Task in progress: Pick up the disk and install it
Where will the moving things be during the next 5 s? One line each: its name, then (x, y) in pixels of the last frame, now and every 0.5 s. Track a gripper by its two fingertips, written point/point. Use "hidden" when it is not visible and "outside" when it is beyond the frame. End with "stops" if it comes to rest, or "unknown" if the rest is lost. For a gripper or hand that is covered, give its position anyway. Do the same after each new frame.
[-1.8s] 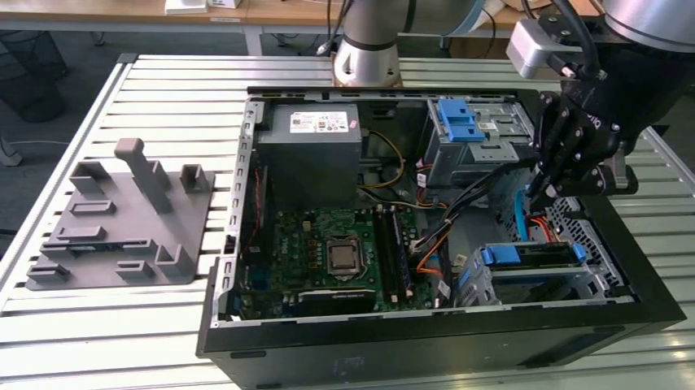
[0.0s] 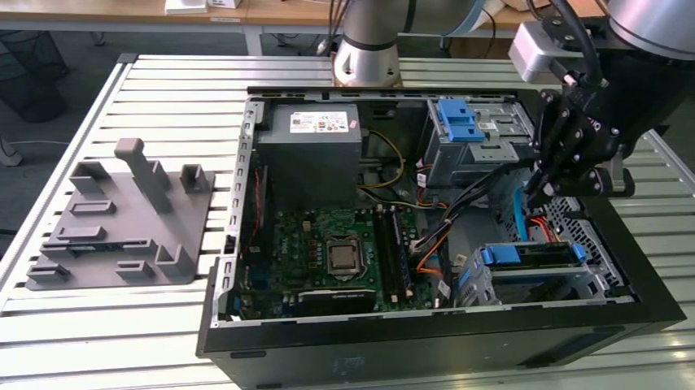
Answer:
gripper: (535, 195)/(537, 200) (534, 196)/(536, 201) (535, 210)/(537, 215) (537, 219)/(538, 224) (539, 225)/(540, 230) (539, 226)/(541, 231) (540, 225)/(542, 230) (540, 229)/(542, 234) (540, 234)/(542, 240) stops

